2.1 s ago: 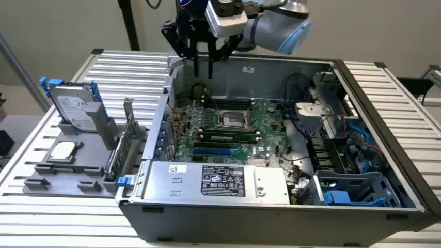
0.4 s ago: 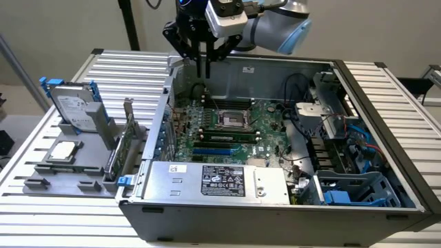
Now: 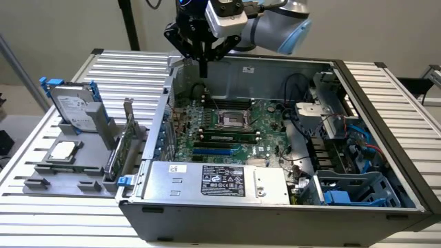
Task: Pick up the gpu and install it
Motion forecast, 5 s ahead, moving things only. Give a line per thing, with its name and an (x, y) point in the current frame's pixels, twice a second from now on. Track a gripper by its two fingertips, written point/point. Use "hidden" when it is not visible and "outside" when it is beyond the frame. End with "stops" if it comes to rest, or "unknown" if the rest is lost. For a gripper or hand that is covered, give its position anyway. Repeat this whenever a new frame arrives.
gripper: (204, 75)/(203, 75) (198, 77)/(198, 77) (189, 81)/(189, 81) (178, 85)/(178, 85) (166, 87)/(166, 87) (153, 89)/(153, 89) (141, 91)/(140, 91) (128, 93)/(128, 93) (116, 95)/(115, 95) (104, 96)/(103, 96) (103, 96)/(102, 96)

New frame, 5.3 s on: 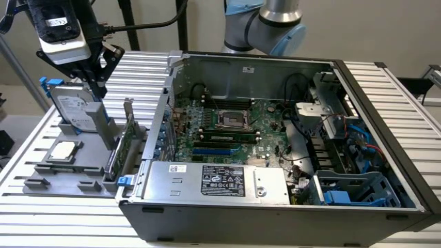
gripper: (103, 96)/(102, 96) (103, 96)/(102, 96) (105, 96)/(100, 96) (110, 96)/(95, 96) (111, 97)/(93, 96) (113, 101)/(95, 100) (114, 104)/(97, 104) (115, 108)/(98, 107) (117, 112)/(100, 111) (119, 115)/(102, 114) (120, 119)/(104, 118)

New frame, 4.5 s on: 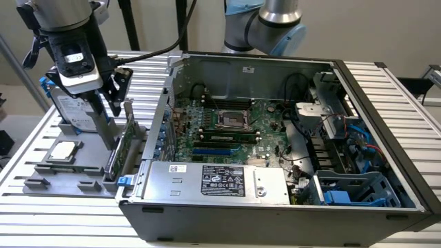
gripper: (119, 115)/(102, 114) (120, 119)/(104, 118) (122, 122)/(105, 121) (123, 125)/(107, 124) (124, 128)/(108, 127) (125, 131)/(110, 130) (126, 134)/(111, 133) (127, 137)/(112, 136) (128, 140)/(113, 139) (129, 143)/(114, 142) (128, 145)/(113, 144)

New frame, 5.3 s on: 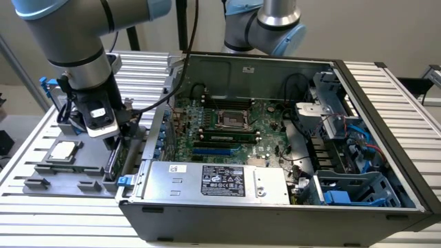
green graphics card: (121, 146) (121, 146) (121, 146) (121, 146) (121, 146) (121, 146) (121, 147) (121, 147) (121, 146) (119, 143) (116, 138)
gripper: (128, 145)/(113, 144) (128, 146)/(113, 145) (129, 146)/(114, 145) (129, 146)/(114, 145) (127, 146)/(118, 146) (126, 146)/(119, 146) (126, 147)/(119, 146) (126, 147)/(118, 146) (126, 146)/(118, 145) (124, 142)/(116, 142) (122, 136)/(113, 136)

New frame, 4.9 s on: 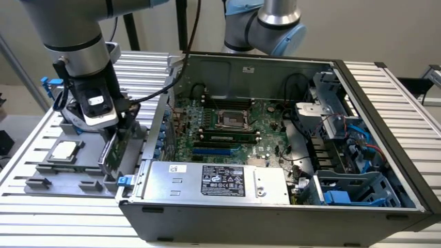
green graphics card: (116, 139) (114, 134) (111, 128) (108, 122) (108, 114) (107, 107) (113, 101) (123, 95) (134, 89) (145, 86) (158, 86)
gripper: (122, 138)/(114, 137) (119, 131)/(111, 130) (116, 123)/(108, 122) (113, 115)/(104, 114) (110, 106)/(101, 105) (111, 97)/(102, 96) (119, 87)/(109, 86) (129, 77)/(118, 77) (141, 73)/(130, 72) (154, 73)/(143, 72) (168, 73)/(157, 72)

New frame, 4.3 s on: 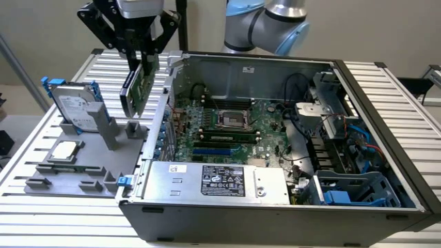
green graphics card: (140, 85) (153, 86) (166, 86) (179, 87) (193, 89) (207, 91) (221, 92) (235, 95) (247, 97) (258, 99) (258, 99)
gripper: (149, 73)/(138, 72) (162, 73)/(152, 72) (176, 73)/(165, 72) (190, 73)/(179, 72) (203, 75)/(193, 74) (215, 77)/(205, 76) (228, 81)/(218, 80) (240, 84)/(230, 84) (252, 86)/(243, 85) (261, 87)/(252, 86) (261, 87)/(252, 86)

